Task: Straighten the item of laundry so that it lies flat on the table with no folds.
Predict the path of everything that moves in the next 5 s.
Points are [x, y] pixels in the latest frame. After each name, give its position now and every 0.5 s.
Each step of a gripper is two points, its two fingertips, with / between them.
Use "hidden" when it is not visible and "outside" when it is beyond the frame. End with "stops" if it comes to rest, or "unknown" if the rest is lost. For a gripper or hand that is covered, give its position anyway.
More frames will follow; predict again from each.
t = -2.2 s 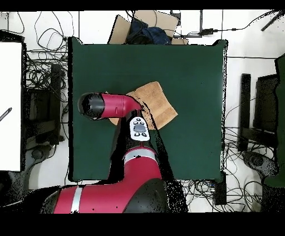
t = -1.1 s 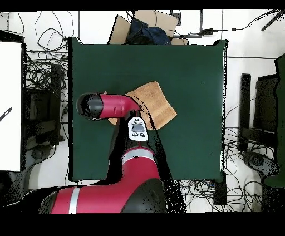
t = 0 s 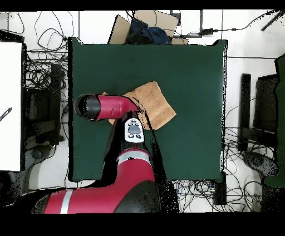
gripper: [99, 103]/[99, 103] [99, 102]/[99, 102] [99, 101]/[99, 101] [99, 101]/[99, 101] [98, 101]/[100, 101] [95, 101]/[103, 100] [94, 101]/[103, 101] [97, 100]/[106, 100] [114, 94]/[123, 95] [128, 93]/[136, 94] [127, 91]/[136, 92]

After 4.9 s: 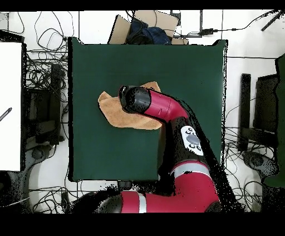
gripper: [128, 91]/[136, 93] [125, 93]/[134, 94] [126, 99]/[135, 100] [128, 101]/[137, 102] [128, 100]/[136, 101] [129, 97]/[138, 98] [133, 95]/[142, 96] [139, 101]/[148, 103] [141, 110]/[149, 111] [137, 113]/[146, 114] [138, 116]/[147, 117]

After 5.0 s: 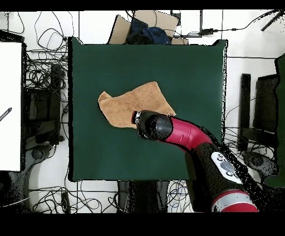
gripper: [137, 116]/[146, 117] [139, 117]/[147, 118] [137, 120]/[145, 121] [136, 121]/[144, 122] [134, 122]/[142, 122] [133, 123]/[141, 124] [134, 124]/[142, 124] [137, 121]/[145, 121] stops

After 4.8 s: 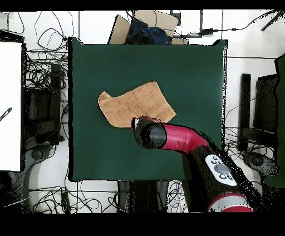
gripper: [138, 120]/[147, 120] [136, 125]/[144, 125] [133, 131]/[141, 130] [131, 134]/[139, 134] [131, 136]/[139, 136] [131, 137]/[139, 137] [131, 137]/[139, 137] [131, 137]/[139, 136] [135, 132]/[143, 132] [138, 130]/[146, 130] [136, 127]/[145, 127]

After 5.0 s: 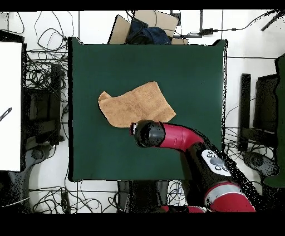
gripper: [136, 127]/[145, 127] [136, 126]/[144, 126] [136, 128]/[144, 128] [134, 130]/[142, 130] [135, 128]/[143, 129] [137, 125]/[145, 125] [140, 123]/[148, 124] [145, 120]/[153, 121] [145, 120]/[153, 121] [144, 121]/[152, 122] [154, 125]/[162, 126]

